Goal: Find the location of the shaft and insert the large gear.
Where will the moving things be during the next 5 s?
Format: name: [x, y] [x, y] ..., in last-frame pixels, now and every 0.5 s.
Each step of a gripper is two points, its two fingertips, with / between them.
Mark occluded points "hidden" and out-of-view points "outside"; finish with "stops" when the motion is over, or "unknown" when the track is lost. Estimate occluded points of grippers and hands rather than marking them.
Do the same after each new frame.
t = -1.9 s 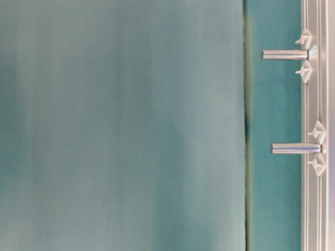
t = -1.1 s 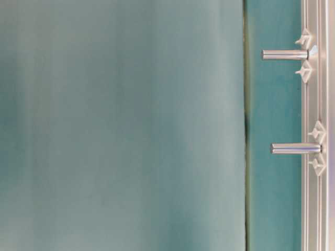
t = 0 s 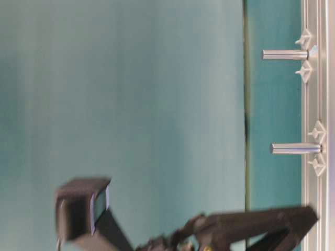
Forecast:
large blue gear: hidden hidden hidden hidden hidden hidden hidden hidden hidden [334, 165] [297, 135]
robot's left gripper: [300, 213]/[303, 215] outside outside outside [333, 170]/outside outside outside outside outside outside [275, 121]/[308, 141]

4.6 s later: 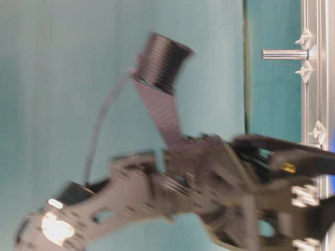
large blue gear: [334, 165] [292, 131] [249, 97] [227, 62] [233, 47] [256, 47] [260, 52] stops
robot's left gripper: outside [263, 116]/[293, 134] [209, 88]/[225, 100] [199, 54]/[213, 61] [209, 43]/[224, 47] [229, 42]/[246, 44] [239, 55]/[257, 58] [237, 56]/[255, 57] [237, 56]/[255, 57] [236, 54]/[253, 55] [235, 54]/[253, 55]

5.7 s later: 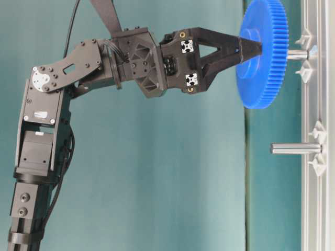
large blue gear: [262, 53] [262, 53] [275, 53] [287, 53] [297, 53] stops
robot's left gripper: [235, 47]/[257, 47] [214, 44]/[231, 44] [221, 45]/[240, 45] [222, 46]/[240, 44] [217, 52]/[234, 50] [198, 50]/[212, 43] [192, 50]/[204, 43] [192, 50]/[204, 43] [192, 51]/[204, 42] [191, 51]/[203, 40] [192, 51]/[203, 39]

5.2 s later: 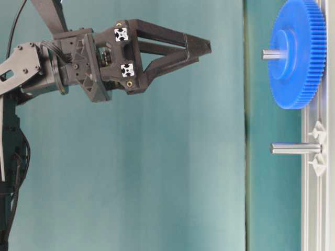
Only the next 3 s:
robot's left gripper: [192, 50]/[203, 39] [192, 50]/[204, 39] [192, 51]/[203, 39] [190, 54]/[201, 43] [178, 35]/[186, 20] [195, 58]/[205, 41] [164, 46]/[169, 26]

